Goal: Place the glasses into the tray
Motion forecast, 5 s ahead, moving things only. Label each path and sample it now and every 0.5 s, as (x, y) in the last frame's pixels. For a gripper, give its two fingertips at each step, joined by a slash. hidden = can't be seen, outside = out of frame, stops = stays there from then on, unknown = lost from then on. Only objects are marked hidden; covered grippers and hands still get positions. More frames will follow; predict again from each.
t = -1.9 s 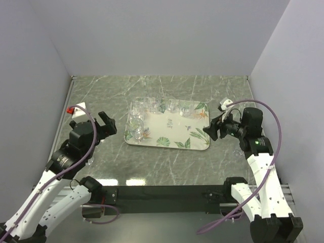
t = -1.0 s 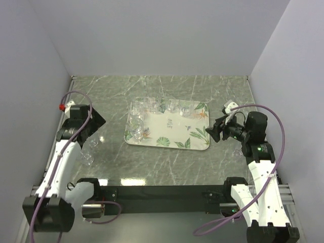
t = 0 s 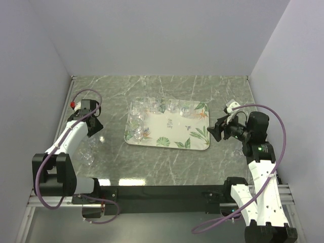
clear glass tumbler: (92, 139) (95, 136) (107, 124) (138, 117) (155, 116) stops
robot's left gripper: (93, 133)/(98, 130) (98, 129)/(98, 129) (107, 118)/(107, 118) (144, 113)/(144, 113) (161, 114)/(161, 114) (163, 117)/(163, 117) (159, 115)/(167, 118) (151, 103)/(165, 107) (117, 110)/(136, 115) (108, 113)/(128, 116) (108, 113)/(128, 117)
robot's right gripper: (208, 128)/(217, 120) (209, 127)/(219, 119) (210, 126)/(220, 119) (211, 126)/(221, 119) (212, 126)/(221, 119) (212, 126)/(222, 119) (213, 126)/(223, 119) (214, 127)/(225, 120) (224, 140)/(233, 130) (229, 147)/(240, 140) (229, 153)/(237, 149)

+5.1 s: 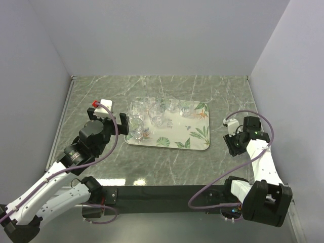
clear glass tumbler: (240, 151) (240, 149) (232, 140) (213, 130) (199, 122) (196, 120) stops
robot's left gripper: (108, 113)/(128, 117) (107, 114)/(127, 117) (106, 115)/(126, 117) (105, 115)/(126, 117) (105, 114)/(125, 116) (105, 114)/(125, 116) (104, 114)/(125, 116) (106, 117)/(126, 119) (105, 120)/(124, 118) (103, 132)/(121, 126) (97, 145)/(113, 133)
robot's right gripper: (230, 153)/(236, 150) (233, 150)/(233, 150) (226, 135)/(226, 135) (207, 132)/(207, 132) (197, 126)/(197, 126) (193, 125)/(194, 125) (193, 125)/(196, 117) (204, 123)/(211, 112) (205, 131)/(213, 122) (202, 135)/(209, 126) (203, 137)/(210, 128)

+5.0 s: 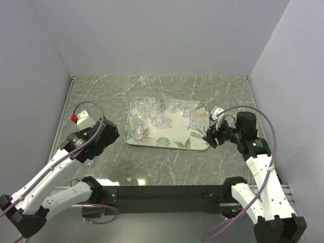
clear glass tumbler: (86, 156) (86, 156) (88, 156) (93, 148) (116, 132) (155, 126) (162, 133) stops
robot's left gripper: (96, 145)/(113, 133) (84, 147)/(96, 133) (89, 151)/(94, 145) (94, 143)/(95, 142) (117, 122)/(117, 122) (157, 124)/(158, 124) (168, 130)/(169, 130) (167, 131)/(168, 132) (164, 130)/(170, 133) (156, 116)/(172, 122) (108, 111)/(126, 109)
robot's right gripper: (203, 137)/(210, 128) (204, 136)/(212, 127) (205, 136)/(213, 127) (205, 136)/(213, 126) (205, 136)/(213, 126) (205, 136)/(213, 127) (207, 136)/(215, 127) (207, 136)/(215, 127) (208, 135)/(216, 126) (208, 135)/(216, 126) (209, 133)/(218, 125)

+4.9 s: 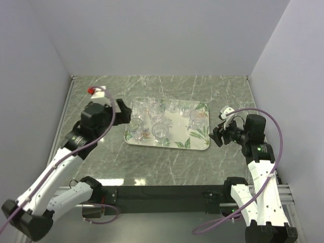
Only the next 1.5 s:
robot's left gripper: (113, 111)/(131, 110) (98, 117)/(117, 114) (100, 118)/(118, 115) (103, 119)/(121, 118)
robot's right gripper: (209, 134)/(218, 125) (214, 125)/(226, 119) (224, 117)/(242, 116) (231, 114)/(250, 116)

